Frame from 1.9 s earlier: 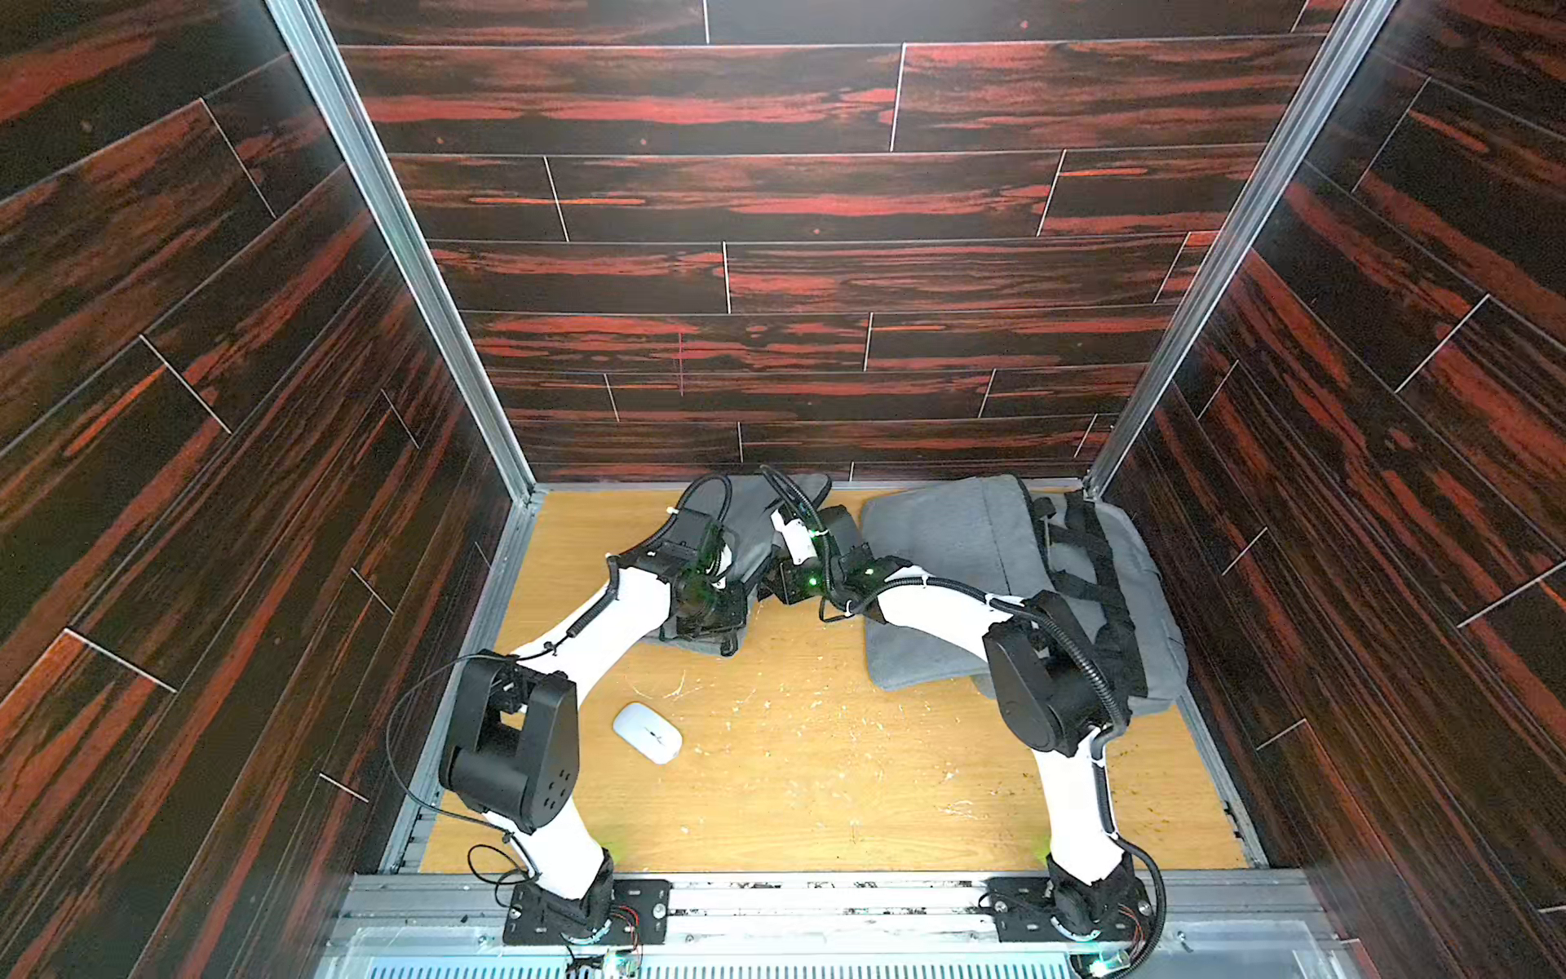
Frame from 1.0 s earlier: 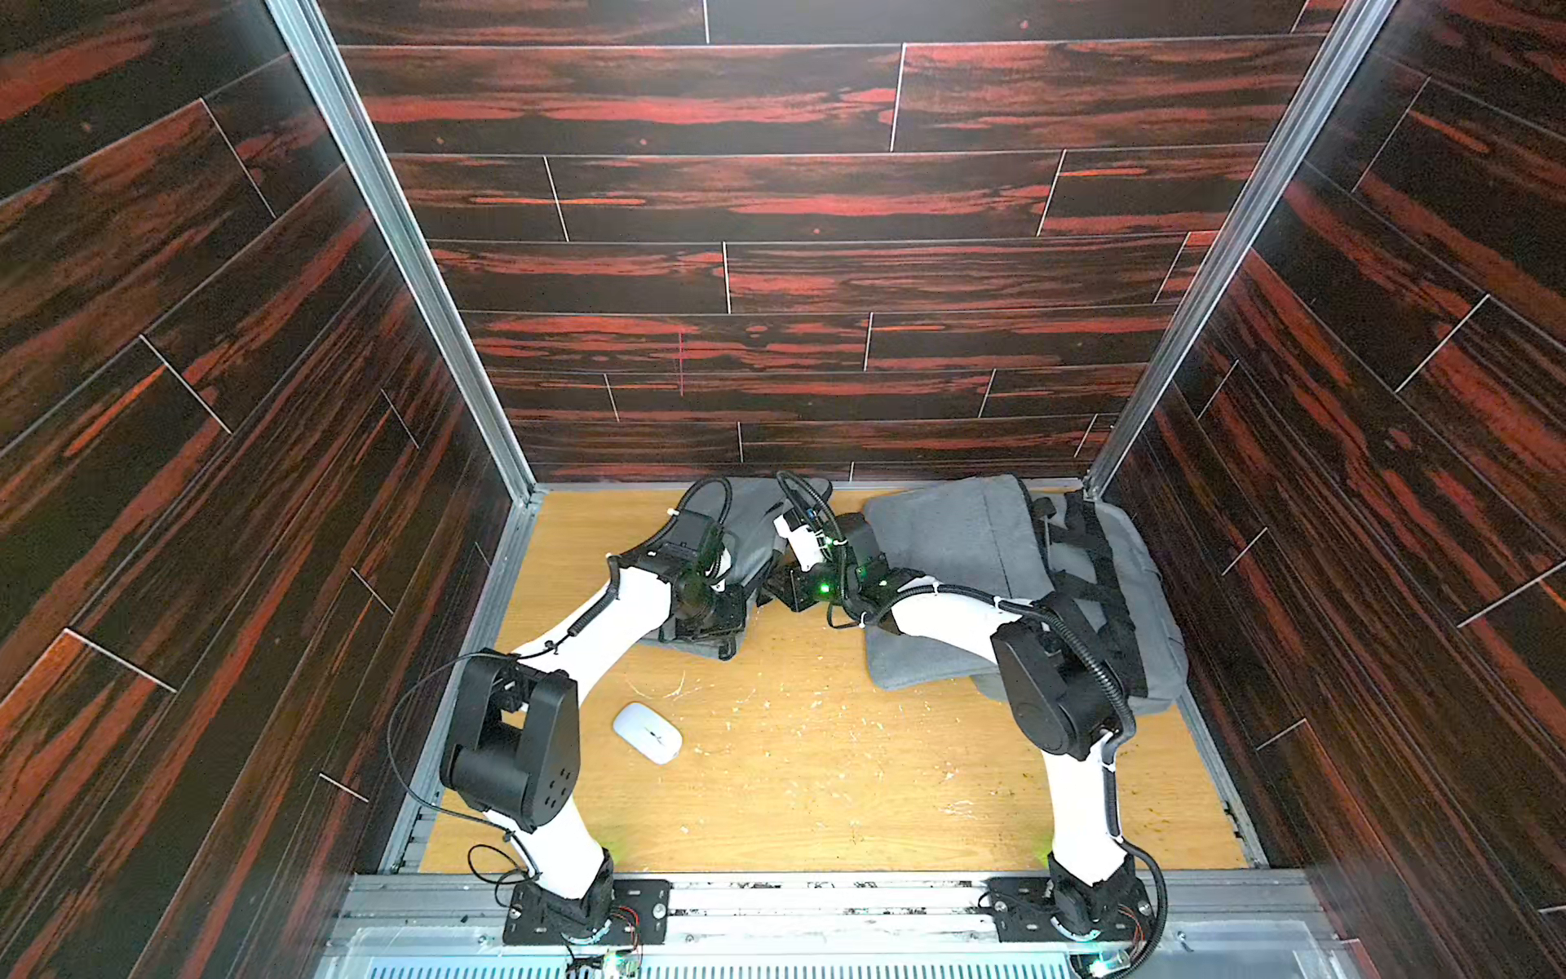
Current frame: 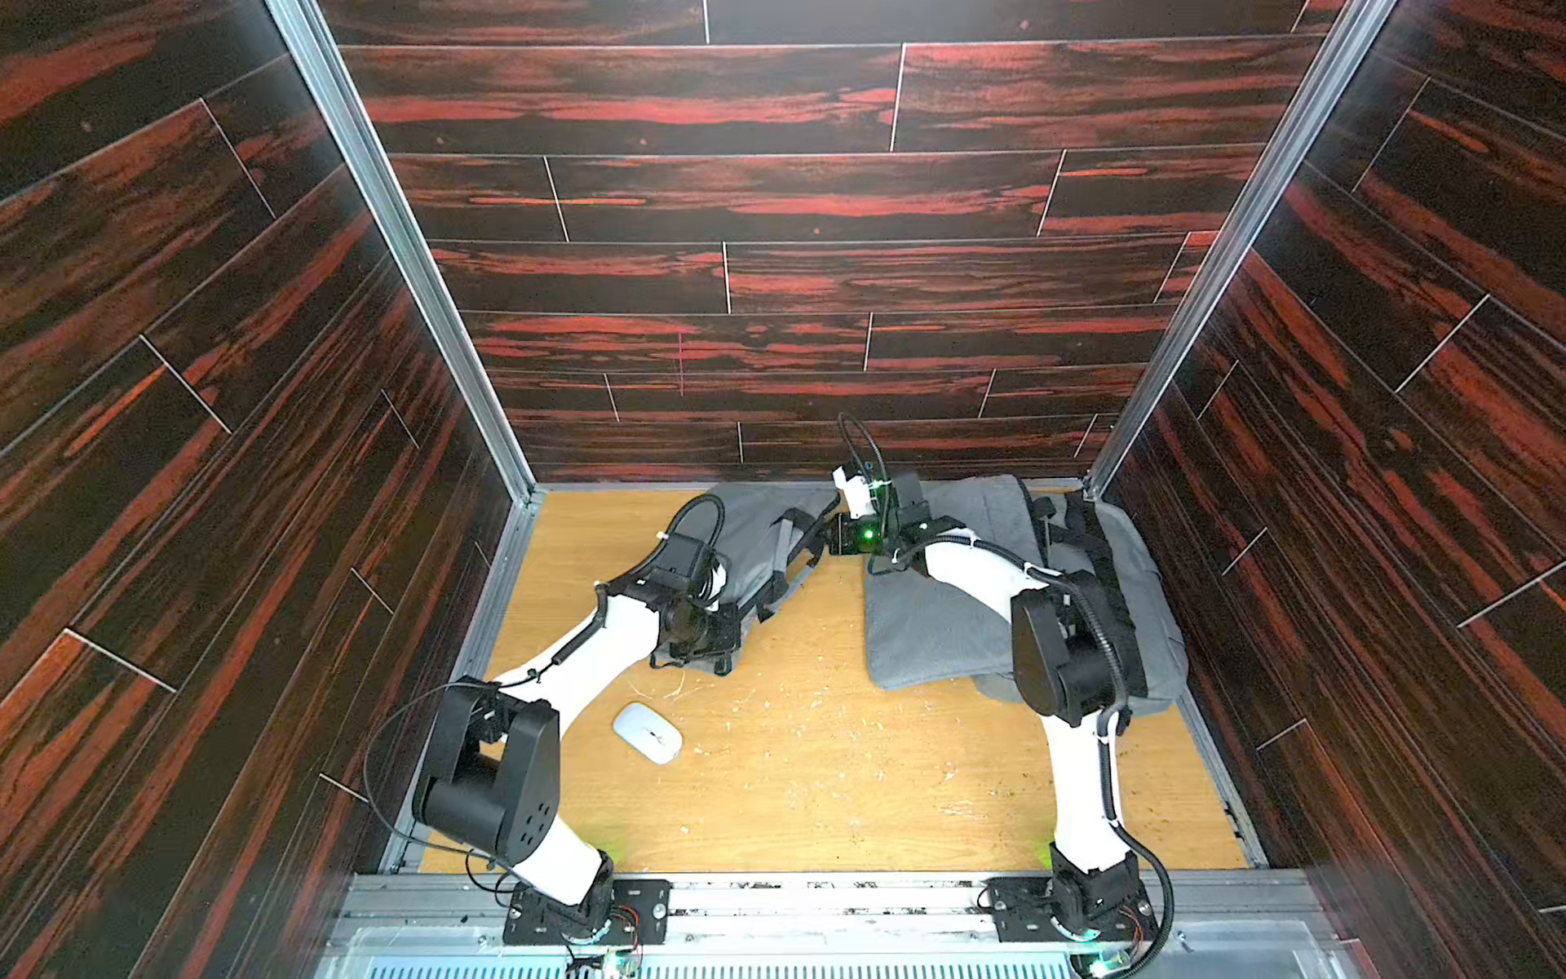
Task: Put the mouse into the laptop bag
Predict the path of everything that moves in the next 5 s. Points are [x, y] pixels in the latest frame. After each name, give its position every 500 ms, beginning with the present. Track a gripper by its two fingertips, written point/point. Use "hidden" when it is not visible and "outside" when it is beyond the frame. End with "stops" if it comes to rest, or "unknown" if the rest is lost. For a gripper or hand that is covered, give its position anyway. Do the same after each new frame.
grey laptop bag with black handles: [741, 565] [733, 579] [725, 593] [723, 596] [722, 597] [707, 595] [705, 592] stops
robot's left gripper: [731, 642]/[737, 641] [712, 650]/[717, 649] [724, 666]/[743, 662] [732, 644]/[770, 638] [716, 656]/[759, 651] [725, 654]/[771, 659] [726, 627]/[764, 633] [736, 616]/[739, 616] stops
robot's right gripper: [823, 528]/[823, 528] [838, 511]/[838, 511] [879, 533]/[902, 539] [782, 600]/[814, 602] [775, 626]/[803, 631] [760, 598]/[760, 598] [759, 574]/[759, 574] [807, 580]/[824, 586] [752, 757]/[779, 733] [649, 759]/[678, 724] [633, 753]/[661, 721]

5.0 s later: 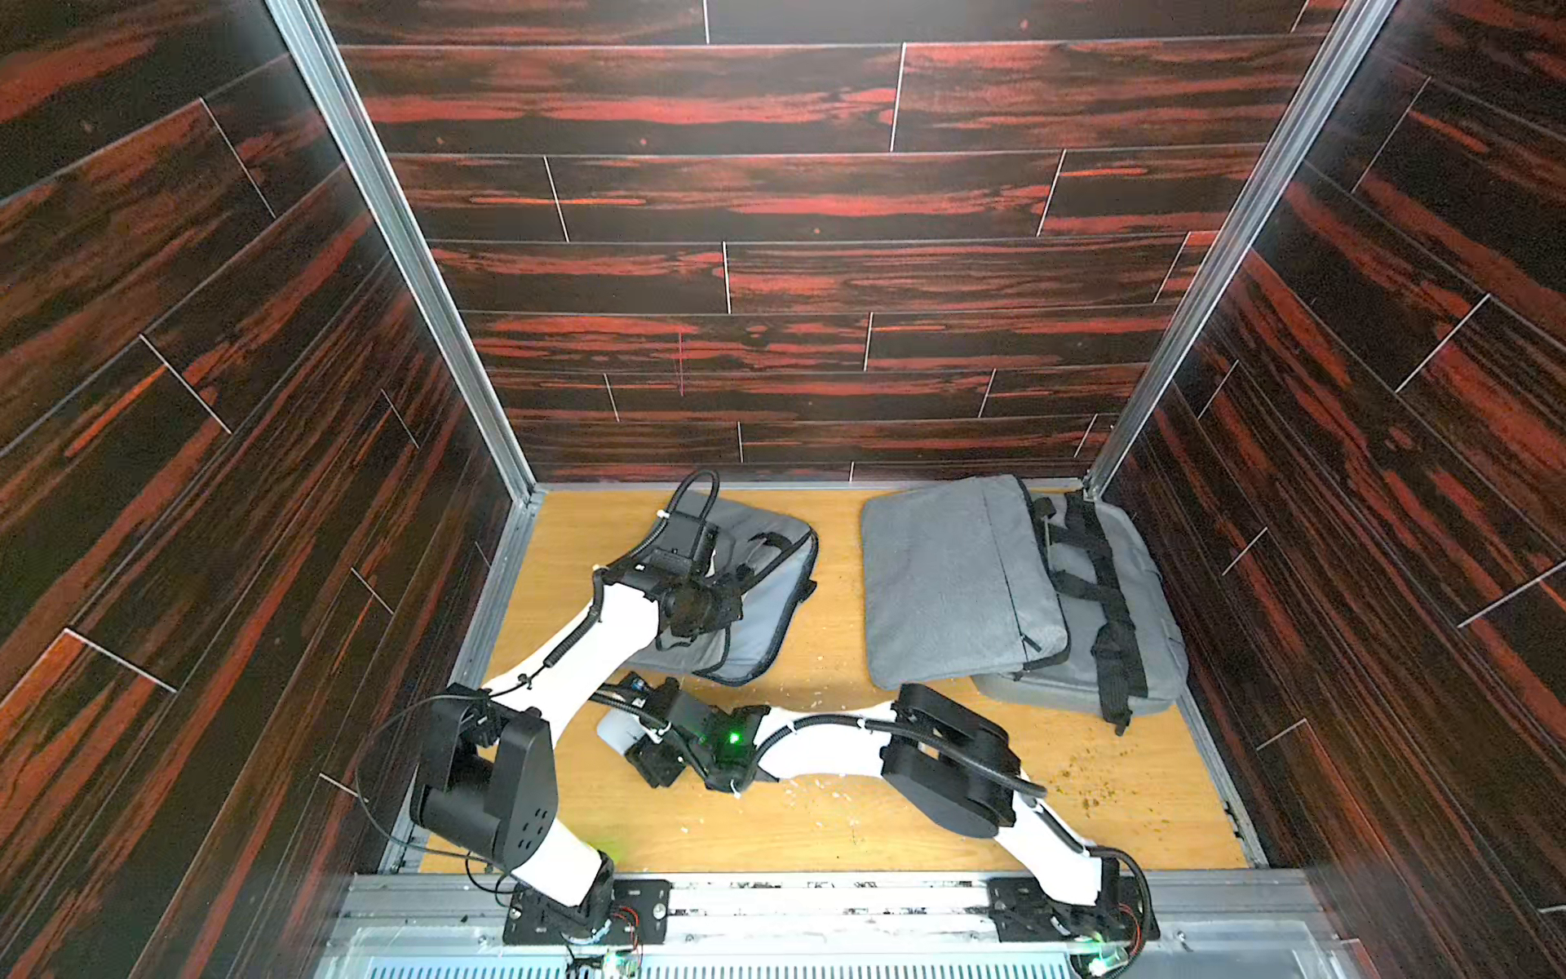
white computer mouse: [629, 732] [624, 727] [646, 734] [776, 766] [771, 651] [750, 651] [740, 663] [739, 668] stops
robot's left gripper: [732, 609]/[734, 608] [731, 609]/[733, 608] [731, 608]/[733, 608] [732, 609]/[735, 609] [733, 622]/[735, 621] [741, 617]/[743, 616] [741, 631]/[743, 630] [741, 633]/[743, 632] [735, 631]/[737, 630] [743, 639]/[745, 638] [740, 643]/[742, 641]
robot's right gripper: [630, 752]/[659, 720] [631, 742]/[662, 712] [651, 750]/[675, 724] [777, 785]/[803, 761] [772, 675]/[799, 660] [724, 667]/[747, 654] [730, 680]/[767, 665] [771, 676]/[771, 675] [723, 646]/[723, 646] [763, 680]/[763, 680] [735, 659]/[735, 659]

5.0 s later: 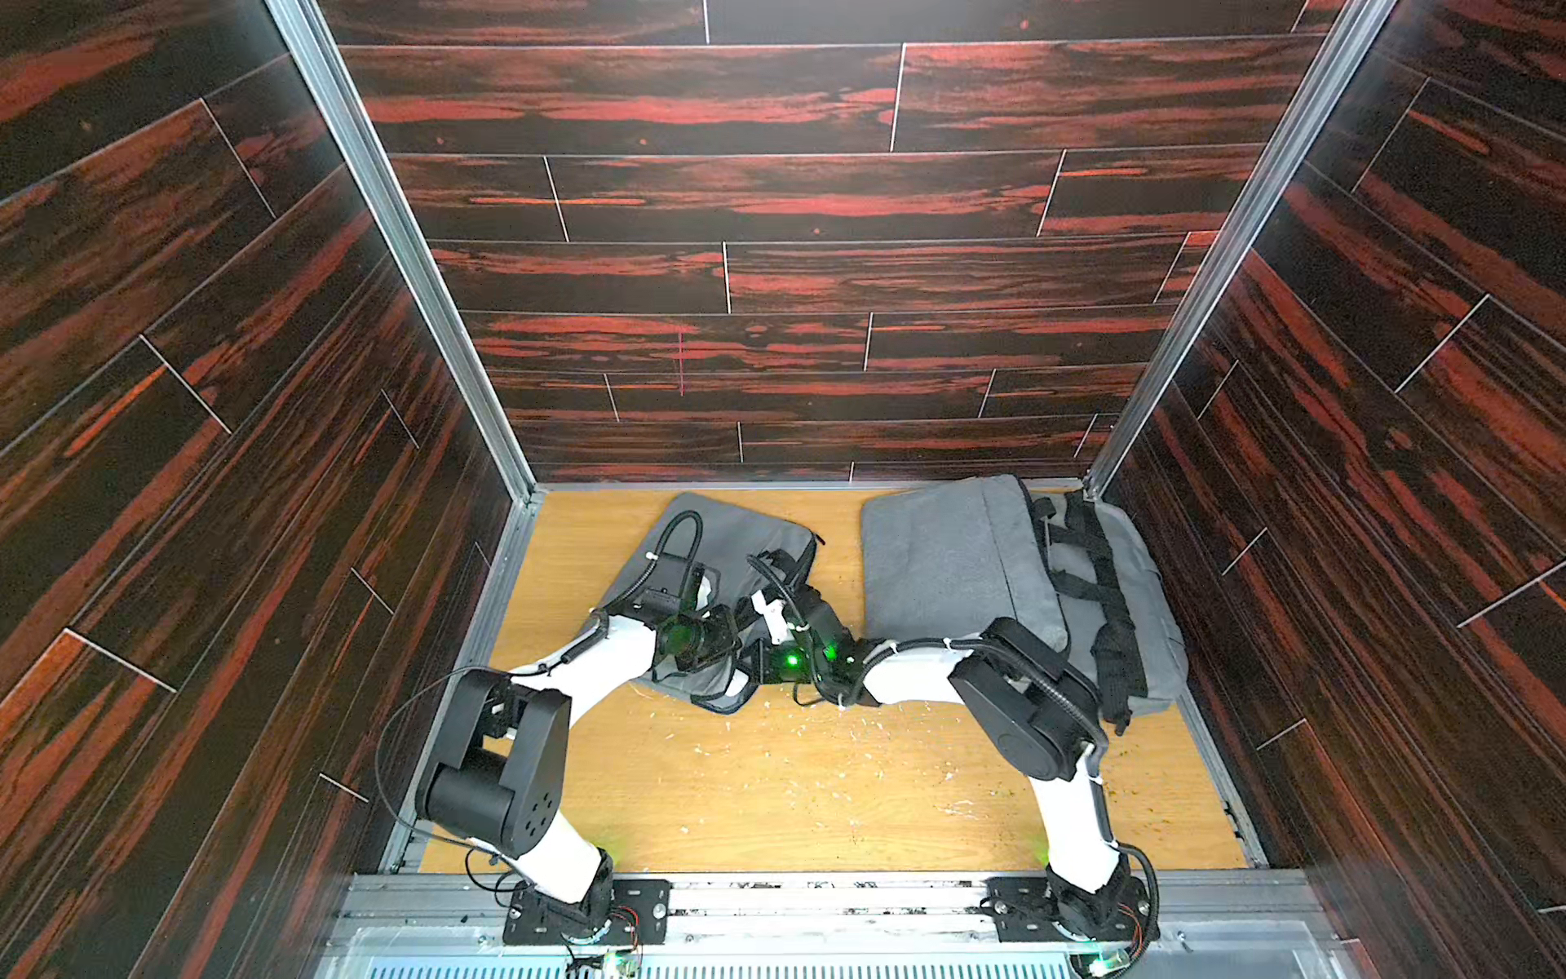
grey laptop bag with black handles: [707, 600] [692, 602] [690, 602] [688, 606] [722, 594] [749, 583] [748, 583] [747, 583] [745, 581] [741, 575] [737, 567]
robot's left gripper: [740, 643]/[742, 641] [713, 699]/[744, 681] [665, 738]/[718, 707] [651, 705]/[698, 670] [640, 654]/[676, 621] [652, 603]/[686, 574] [687, 599]/[737, 582] [784, 703]/[828, 709] [806, 692]/[829, 698] [814, 685]/[815, 686] [757, 680]/[758, 680]
robot's right gripper: [735, 659]/[735, 659] [848, 576]/[876, 582] [790, 507]/[821, 506] [802, 549]/[804, 548] [838, 619]/[841, 619] [810, 714]/[842, 712] [833, 659]/[866, 666] [824, 671]/[832, 673] [827, 668]/[827, 668] [834, 662]/[834, 662] [841, 626]/[852, 631]

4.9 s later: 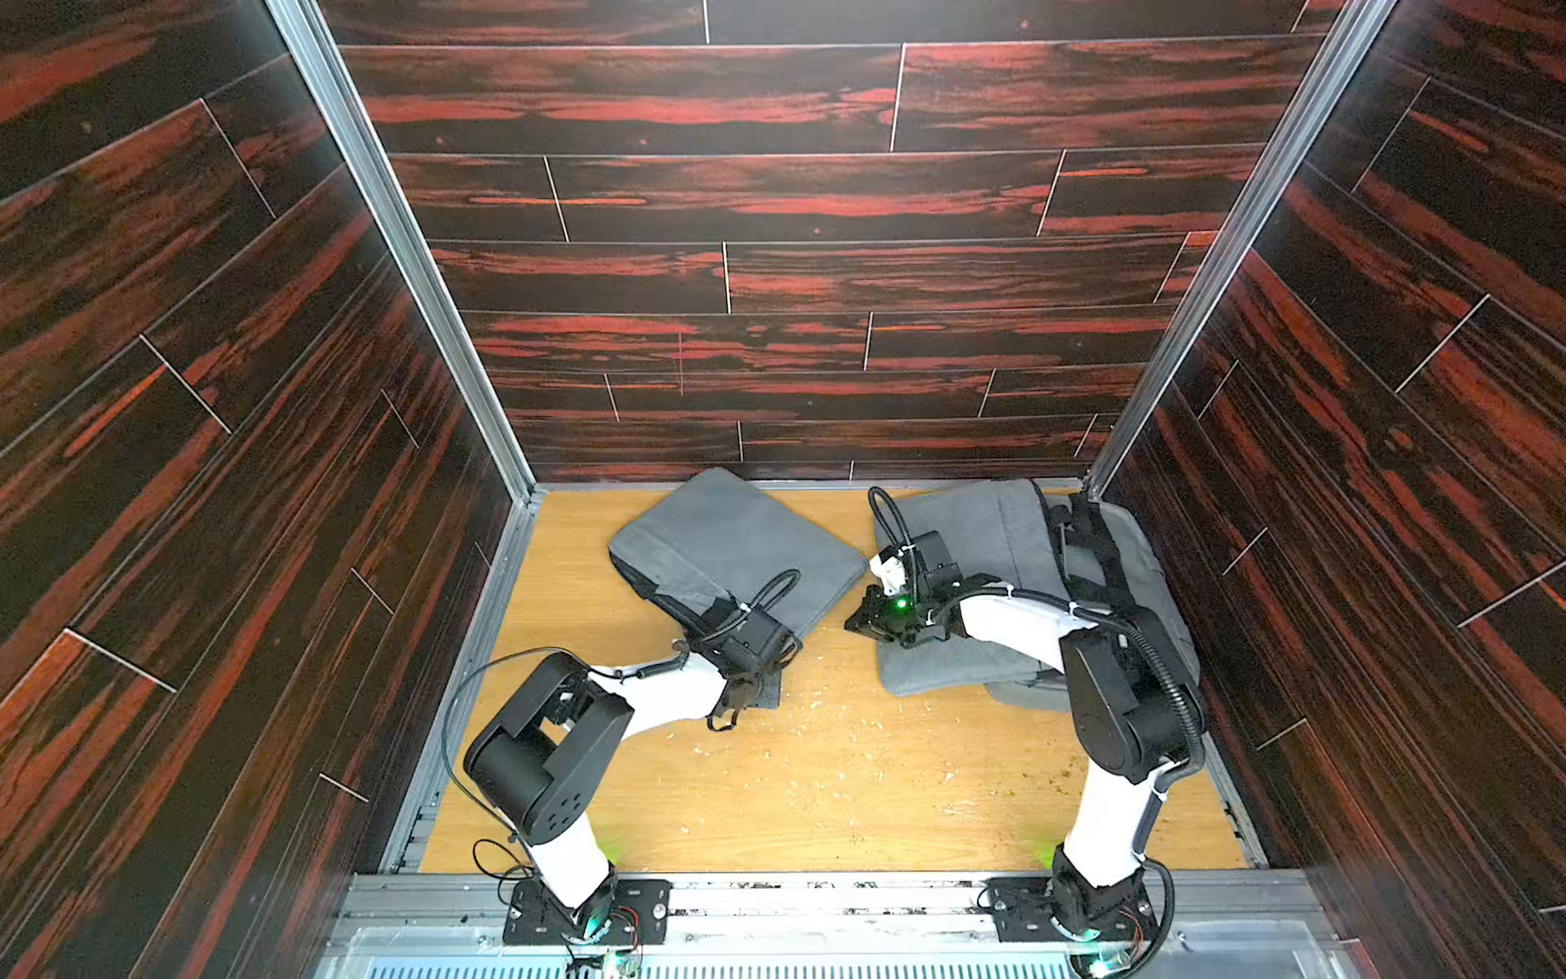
grey laptop bag with black handles: [736, 565] [744, 575] [744, 580] [769, 576] [788, 555] [751, 562] [753, 571] [760, 575] [770, 580] stops
robot's left gripper: [756, 680]/[757, 680] [792, 692]/[793, 693] [783, 696]/[784, 696] [744, 680]/[745, 679] [707, 672]/[708, 672] [697, 685]/[698, 685] [748, 704]/[749, 704] [792, 710]/[794, 709] [796, 706]/[798, 706] [781, 694]/[782, 694] [692, 682]/[747, 662]
robot's right gripper: [847, 624]/[849, 625] [778, 658]/[805, 668] [808, 665]/[809, 666] [864, 644]/[866, 644] [906, 536]/[907, 537] [868, 517]/[894, 528] [806, 635]/[843, 642] [776, 666]/[805, 676] [814, 677]/[814, 677] [835, 664]/[835, 664] [844, 623]/[888, 634]

